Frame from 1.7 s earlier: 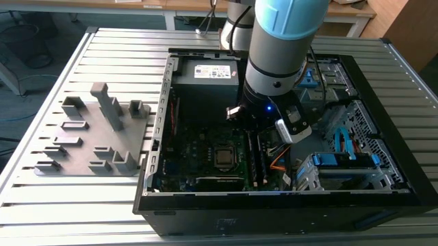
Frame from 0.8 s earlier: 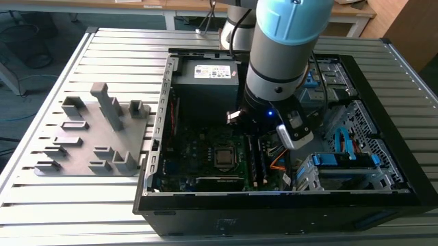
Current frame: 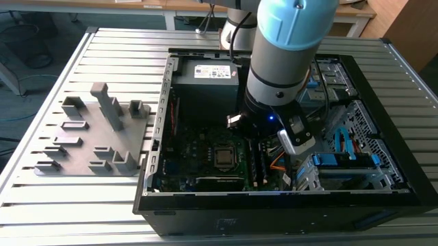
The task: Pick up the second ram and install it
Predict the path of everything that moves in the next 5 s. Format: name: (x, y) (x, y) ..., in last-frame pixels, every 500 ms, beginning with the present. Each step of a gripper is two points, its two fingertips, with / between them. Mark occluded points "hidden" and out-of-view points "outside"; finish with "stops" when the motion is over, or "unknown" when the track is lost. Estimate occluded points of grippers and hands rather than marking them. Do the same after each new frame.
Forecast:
gripper: (254, 144)/(254, 144) (254, 146)/(254, 146) (255, 153)/(255, 153) (256, 160)/(256, 160) (256, 163)/(256, 163) (256, 164)/(255, 164) (255, 165)/(255, 165) (255, 166)/(255, 166) (255, 166)/(255, 166) (255, 165)/(255, 165) (254, 159)/(254, 159)

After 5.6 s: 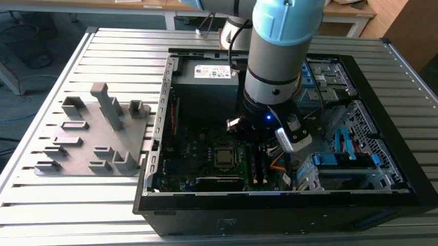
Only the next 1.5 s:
gripper: (253, 150)/(253, 150) (255, 146)/(255, 146) (256, 141)/(256, 141) (256, 141)/(256, 141)

